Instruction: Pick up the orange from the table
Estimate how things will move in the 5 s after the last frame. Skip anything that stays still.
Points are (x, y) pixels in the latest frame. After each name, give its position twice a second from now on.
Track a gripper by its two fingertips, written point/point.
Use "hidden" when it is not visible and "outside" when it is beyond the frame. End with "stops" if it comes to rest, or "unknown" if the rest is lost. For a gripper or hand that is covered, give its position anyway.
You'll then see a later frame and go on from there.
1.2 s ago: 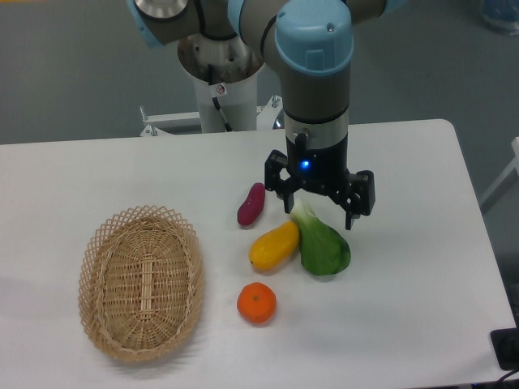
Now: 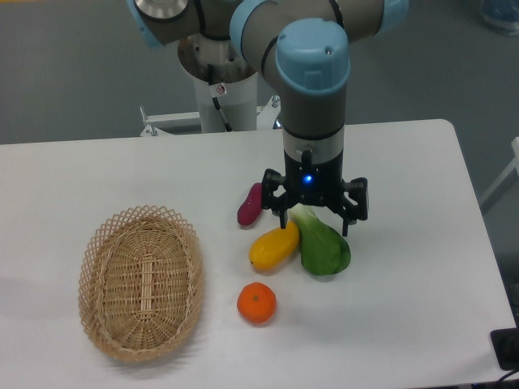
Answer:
orange: (257, 303) (257, 303) (257, 303) (257, 303) (257, 303) (257, 303) (257, 303) (256, 303) (260, 306) (277, 292) (297, 271)
gripper: (343, 230)/(287, 224) (321, 272)/(270, 262) (298, 285)/(254, 266) (288, 299)/(246, 280) (277, 304)/(236, 285) (278, 305)/(238, 287) (279, 307)/(239, 289) (272, 307)/(241, 293) (273, 307)/(245, 295) (300, 302)/(268, 291) (318, 279)/(286, 265)

